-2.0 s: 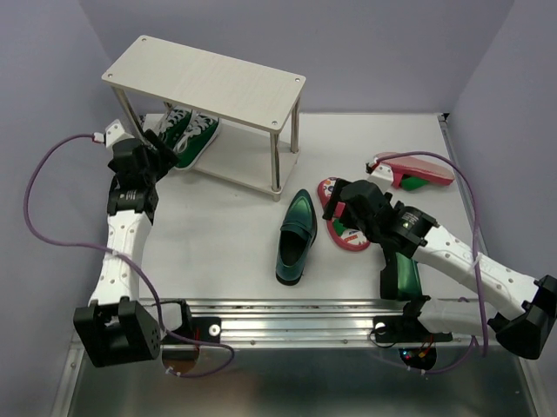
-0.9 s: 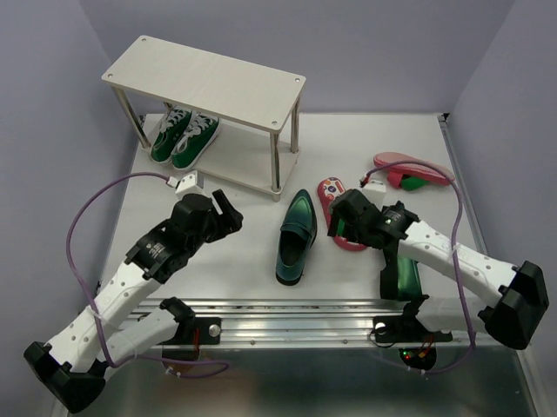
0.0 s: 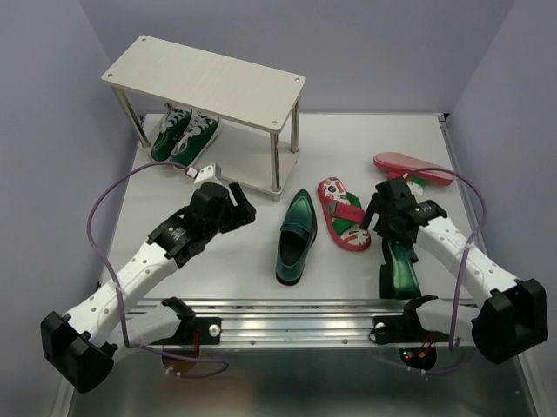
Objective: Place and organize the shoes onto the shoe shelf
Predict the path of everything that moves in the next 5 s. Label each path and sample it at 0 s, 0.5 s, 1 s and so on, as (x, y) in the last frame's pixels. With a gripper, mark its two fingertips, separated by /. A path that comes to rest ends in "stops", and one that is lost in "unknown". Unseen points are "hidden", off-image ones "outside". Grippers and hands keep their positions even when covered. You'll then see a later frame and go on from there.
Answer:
green leather loafer: (399, 254) (383, 248) (383, 248) (384, 242) (388, 226) (367, 213) (316, 219) (282, 219) (249, 216) (242, 228) (242, 228)
robot's left gripper: (232, 216)/(254, 209) (235, 216)/(257, 209) (235, 215)/(257, 209) (225, 204)/(248, 196) (207, 180)/(232, 170) (191, 161)/(216, 148) (184, 158)/(210, 144) (181, 160)/(207, 146) (168, 161)/(195, 146) (163, 180)/(187, 165) (173, 196)/(194, 181)
robot's right gripper: (361, 228)/(389, 240) (332, 212)/(356, 221) (363, 221)/(391, 235) (368, 256)/(391, 269) (380, 239)/(380, 240) (359, 217)/(359, 217) (311, 228)/(311, 228) (273, 233)/(274, 233) (244, 229)/(244, 229) (234, 242)/(239, 239) (238, 223)/(263, 212)

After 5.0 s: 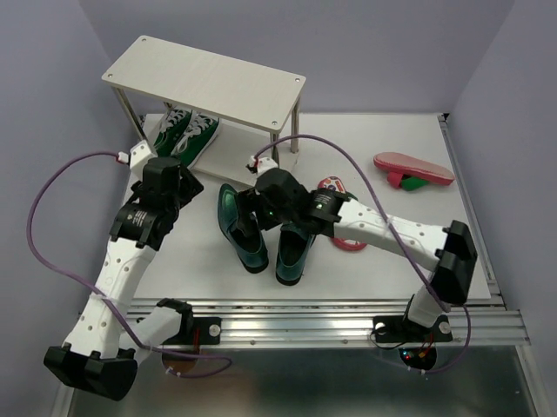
green leather loafer: (242, 228) (242, 228) (242, 228) (243, 228) (214, 190) (235, 182) (232, 170) (225, 155) (231, 157) (227, 148) (226, 151)
robot's left gripper: (173, 196)/(194, 181) (215, 240)/(235, 226) (230, 252)/(246, 239) (235, 253)/(235, 253) (208, 223)/(208, 223) (212, 203)/(212, 203) (206, 184)/(206, 184) (204, 172)/(204, 172) (209, 173)/(209, 173) (207, 162)/(207, 162) (200, 157)/(213, 155)
robot's right gripper: (238, 223)/(263, 212) (303, 196)/(335, 196) (305, 201)/(337, 200) (305, 201)/(337, 201) (306, 201)/(339, 201) (311, 200)/(343, 200) (314, 200)/(347, 200) stops

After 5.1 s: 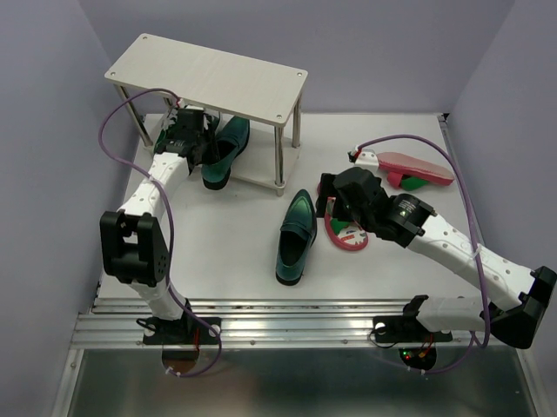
green leather loafer: (296, 237) (296, 237) (296, 237) (296, 237) (296, 237) (296, 237) (296, 237) (294, 239) (281, 240) (251, 219) (238, 183)
robot's left gripper: (200, 157)/(214, 155) (194, 161)/(209, 159) (200, 179)/(200, 179) (205, 180)/(205, 180) (201, 175)/(201, 175) (226, 202)/(226, 202) (265, 251)/(285, 248) (276, 259)/(287, 257) (255, 260)/(255, 260) (230, 245)/(230, 245) (220, 207)/(220, 207)
robot's right gripper: (317, 202)/(350, 204) (317, 202)/(350, 204) (316, 203)/(349, 204) (317, 205)/(349, 207) (317, 212)/(349, 214) (307, 234)/(337, 235) (323, 219)/(354, 224) (327, 216)/(358, 222) stops

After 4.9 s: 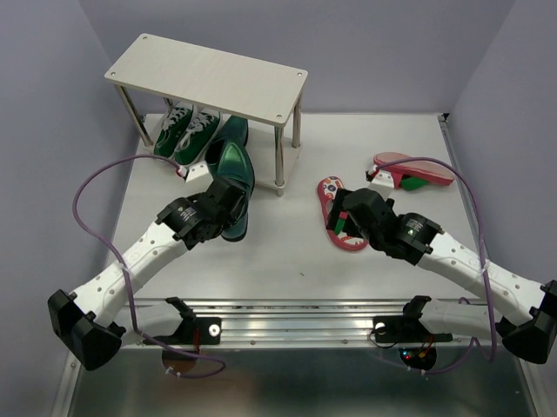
green leather loafer: (234, 190) (247, 163) (254, 156) (255, 152) (255, 158) stops
red patterned sandal: (344, 215) (344, 215) (344, 215) (344, 215) (344, 215) (344, 215) (344, 215) (344, 215) (344, 218) (346, 227) (346, 227)
robot's left gripper: (220, 217)/(220, 217) (229, 187)/(229, 187) (234, 176)/(234, 176) (235, 170)/(235, 170) (231, 170)/(244, 166) (219, 167)/(237, 160) (214, 183)/(232, 177) (216, 193)/(234, 187) (218, 197)/(236, 191) (226, 198)/(244, 193) (224, 197)/(242, 192)
robot's right gripper: (329, 216)/(360, 221) (331, 215)/(363, 222) (332, 215)/(363, 221) (332, 216)/(363, 222) (332, 216)/(364, 223) (333, 216)/(365, 223) (348, 199)/(378, 207) (319, 191)/(347, 194) (315, 214)/(342, 215) (339, 210)/(370, 214) (338, 206)/(367, 213)

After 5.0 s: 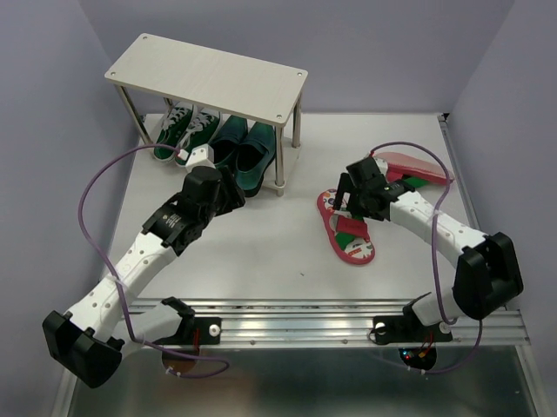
red patterned sandal: (346, 227) (329, 231) (313, 243) (313, 243) (314, 242) (326, 227) (326, 226) (326, 226) (334, 240) stops
robot's left gripper: (224, 197)/(242, 192) (221, 197)/(239, 191) (222, 197)/(240, 192) (224, 199)/(242, 193) (228, 199)/(246, 194) (247, 203)/(264, 203) (296, 224)/(313, 231) (299, 219)/(310, 222) (321, 235)/(333, 241) (316, 219)/(336, 230) (320, 231)/(334, 240)
robot's right gripper: (338, 206)/(367, 213) (308, 224)/(333, 220) (307, 234)/(332, 224) (308, 240)/(336, 233) (330, 249)/(360, 245) (350, 212)/(380, 216) (367, 205)/(397, 215) (374, 207)/(405, 218) stops

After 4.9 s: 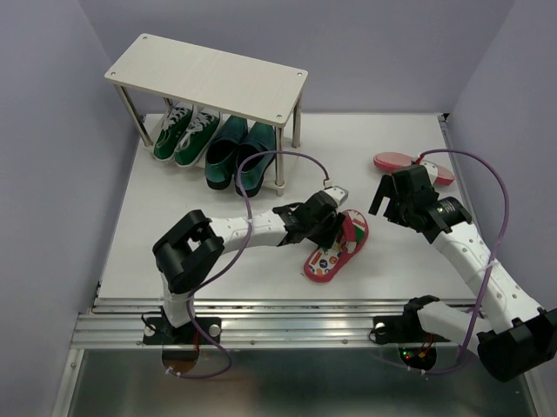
red patterned sandal: (336, 244) (331, 242) (339, 191) (296, 102) (259, 70) (243, 67) (241, 77) stops
robot's left gripper: (319, 231)/(334, 240) (324, 234)/(324, 234) (325, 183)/(325, 183) (278, 98)/(278, 98) (237, 65)/(237, 65) (223, 63)/(223, 63) (218, 62)/(224, 62) (209, 57)/(229, 58) (186, 82)/(209, 84) (240, 168)/(258, 171) (237, 168)/(254, 170)
robot's right gripper: (375, 207)/(406, 218) (377, 206)/(408, 217) (395, 197)/(426, 213) (397, 193)/(427, 211) (393, 194)/(423, 211) (392, 194)/(422, 211) (391, 194)/(421, 211) (390, 194)/(419, 212) (396, 185)/(423, 203) (391, 183)/(420, 182) (387, 176)/(412, 163)

